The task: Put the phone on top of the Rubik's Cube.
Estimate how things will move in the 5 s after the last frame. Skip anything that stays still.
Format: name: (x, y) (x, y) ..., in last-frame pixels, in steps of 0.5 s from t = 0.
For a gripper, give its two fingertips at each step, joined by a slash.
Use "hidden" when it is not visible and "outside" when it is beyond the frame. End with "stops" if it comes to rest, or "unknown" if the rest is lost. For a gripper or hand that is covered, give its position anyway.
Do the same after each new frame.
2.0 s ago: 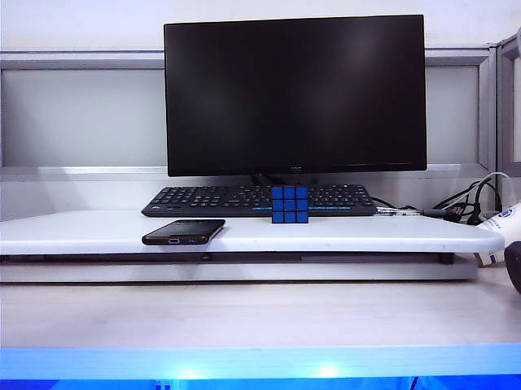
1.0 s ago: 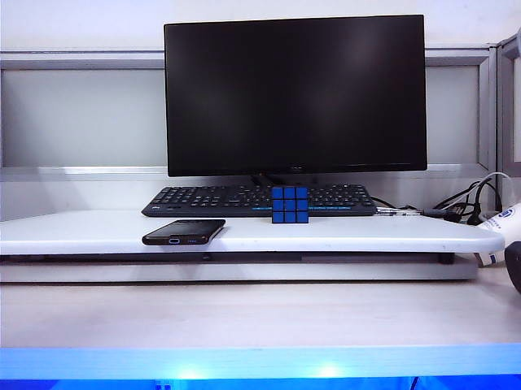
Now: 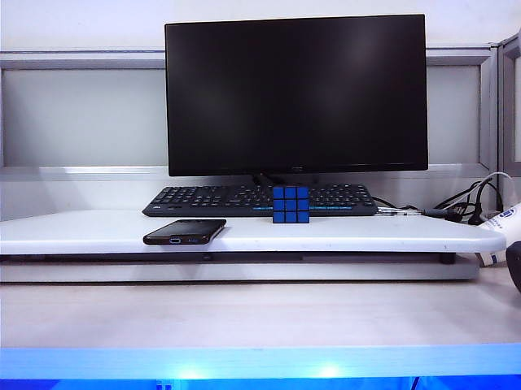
black smartphone: (185, 231) (185, 231) (185, 231) (185, 231) (185, 231) (185, 231) (185, 231) (185, 231) (186, 222) (190, 203) (211, 181)
robot's right gripper: outside outside (450, 74)/(472, 124) (304, 109)/(336, 170) (258, 154)/(285, 209) (215, 192)/(241, 247) (195, 192)/(217, 243) (178, 222)/(197, 264) (187, 233)/(191, 242) (189, 225)/(191, 230) (214, 190)/(216, 195)

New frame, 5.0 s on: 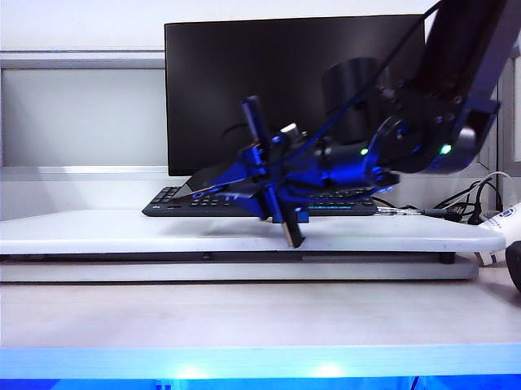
black smartphone: (211, 181) (255, 164) (272, 154) (289, 164) (299, 172) (299, 172) (295, 173) (291, 174) (291, 176) (291, 182) (291, 182)
robot's right gripper: (214, 190)/(215, 195) (259, 168)/(260, 173) (273, 156)/(274, 161) (293, 167)/(295, 171) (303, 177)/(304, 181) (304, 178)/(306, 182) (303, 178)/(304, 182) (301, 169)/(304, 180) (300, 166)/(305, 182) (296, 162)/(309, 198) (327, 162)/(340, 201)

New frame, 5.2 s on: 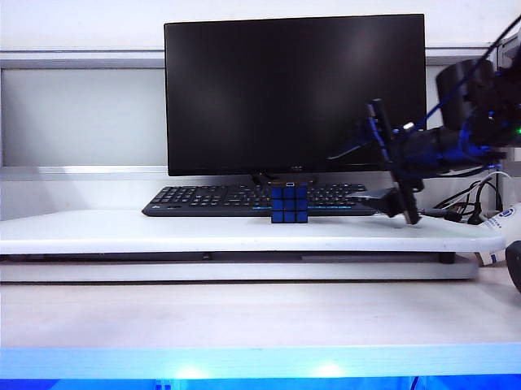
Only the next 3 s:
robot's right gripper: (338, 161)/(351, 201) (358, 129)/(364, 145) (397, 110)/(398, 111) (490, 90)/(491, 91) outside outside outside

